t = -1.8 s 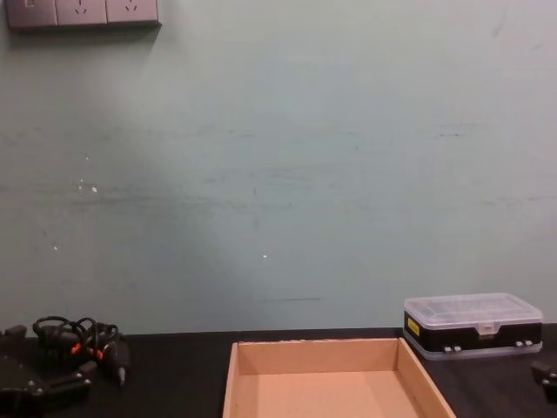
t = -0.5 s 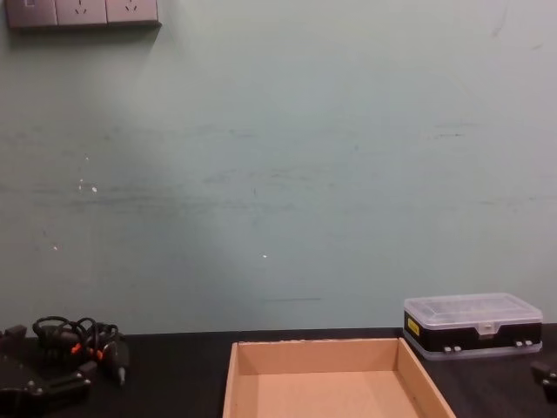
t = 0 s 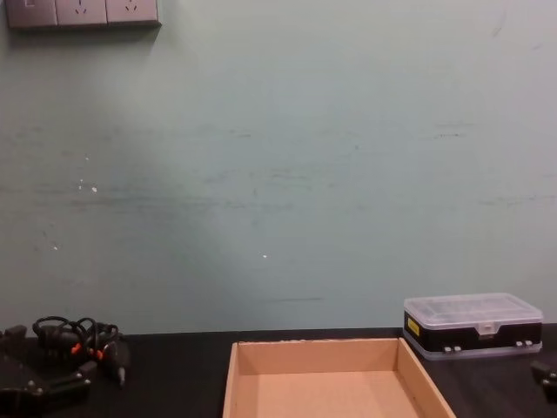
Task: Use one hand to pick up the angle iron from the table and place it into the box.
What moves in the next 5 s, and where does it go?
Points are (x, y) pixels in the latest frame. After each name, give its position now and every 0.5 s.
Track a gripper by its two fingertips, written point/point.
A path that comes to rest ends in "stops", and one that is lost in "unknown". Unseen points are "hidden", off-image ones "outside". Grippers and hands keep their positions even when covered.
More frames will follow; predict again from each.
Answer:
robot's right gripper: (539, 372)/outside (539, 372)/outside (543, 350)/outside (545, 323)/outside (541, 391)/outside outside outside outside outside outside outside

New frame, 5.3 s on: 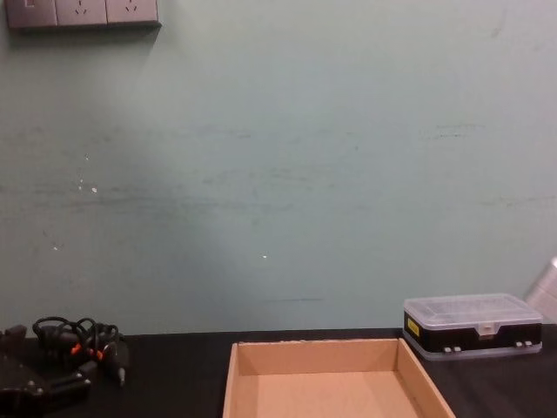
silver angle bracket: hidden hidden hidden (405, 329) (394, 349) (383, 369) (380, 384) (390, 395) (403, 409) stops
robot's right gripper: outside outside outside/(451, 416) (414, 310)/(420, 305) (386, 322)/(392, 318) (380, 352)/(386, 348) (385, 371)/(390, 366) (391, 379)/(397, 375) (384, 377)/(411, 359) (380, 358)/(431, 324) (415, 333)/(467, 293)

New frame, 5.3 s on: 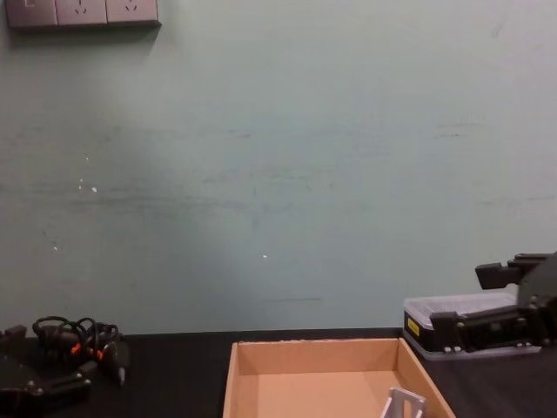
robot's right gripper: (439, 328)/(481, 279) outside/(508, 340) outside outside outside outside outside outside outside outside outside

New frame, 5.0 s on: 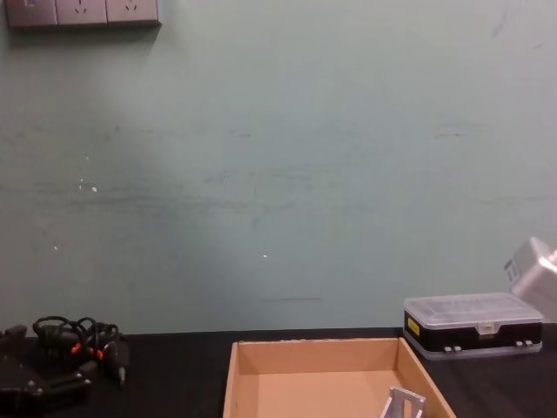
silver angle bracket: hidden (390, 383) (340, 327) (316, 357) (318, 369) (319, 381) (321, 401) stops
robot's right gripper: outside (387, 408)/(399, 375) (332, 349)/(353, 325) (306, 377)/(328, 353) (308, 388)/(330, 365) (310, 401)/(331, 377) (306, 410)/(336, 375) (301, 388)/(346, 341) (325, 366)/(372, 319) (359, 363)/(405, 310) outside/(412, 364)

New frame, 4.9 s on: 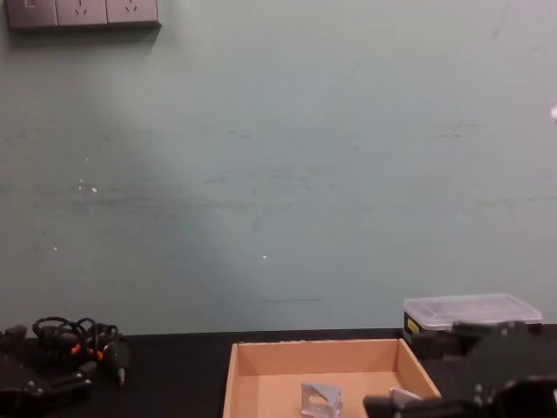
silver angle bracket: hidden hidden hidden hidden hidden hidden hidden hidden hidden (328, 393) (367, 357)
robot's right gripper: (373, 412)/(417, 347) outside outside outside outside outside outside outside outside outside (375, 330)/(401, 309)

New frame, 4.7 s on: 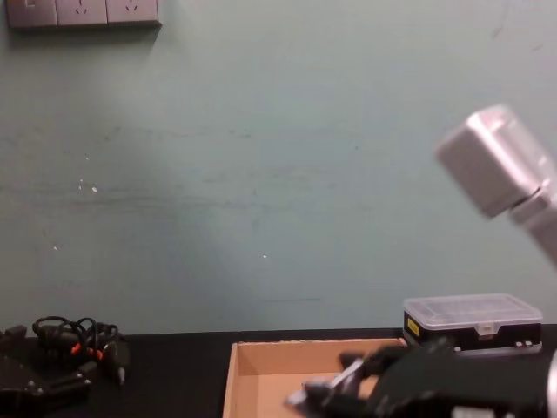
silver angle bracket: (328, 393) (387, 338) (384, 330) (366, 346) (368, 363) (372, 373) (378, 389) stops
robot's right gripper: (314, 397)/(342, 369) (388, 324)/(413, 304) (373, 329)/(397, 311) (352, 346)/(376, 329) (355, 363)/(378, 346) (355, 372)/(381, 351) (352, 372)/(400, 337) (357, 349)/(409, 315) (368, 319)/(425, 288) (402, 316)/(461, 277) (421, 344)/(478, 298)

